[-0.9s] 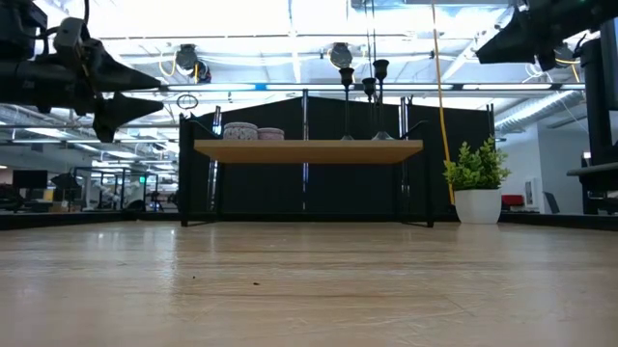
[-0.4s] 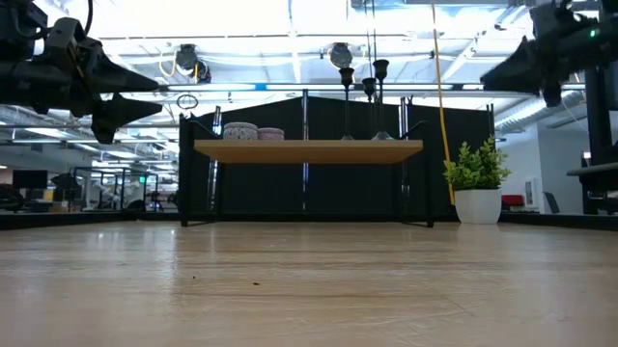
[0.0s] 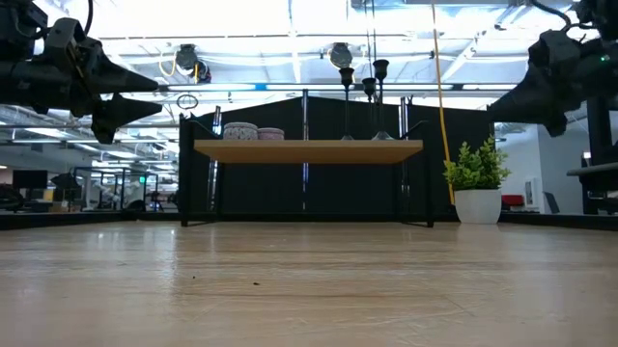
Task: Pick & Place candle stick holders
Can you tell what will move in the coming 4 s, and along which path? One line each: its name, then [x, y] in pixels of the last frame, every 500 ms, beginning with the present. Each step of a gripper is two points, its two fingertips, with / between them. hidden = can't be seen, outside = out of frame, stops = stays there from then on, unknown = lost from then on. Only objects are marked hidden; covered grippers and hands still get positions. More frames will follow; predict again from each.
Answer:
robot's right gripper: [490, 106]/[491, 113] [480, 116]/[481, 122] [471, 114]/[471, 119] [469, 109]/[470, 115] stops

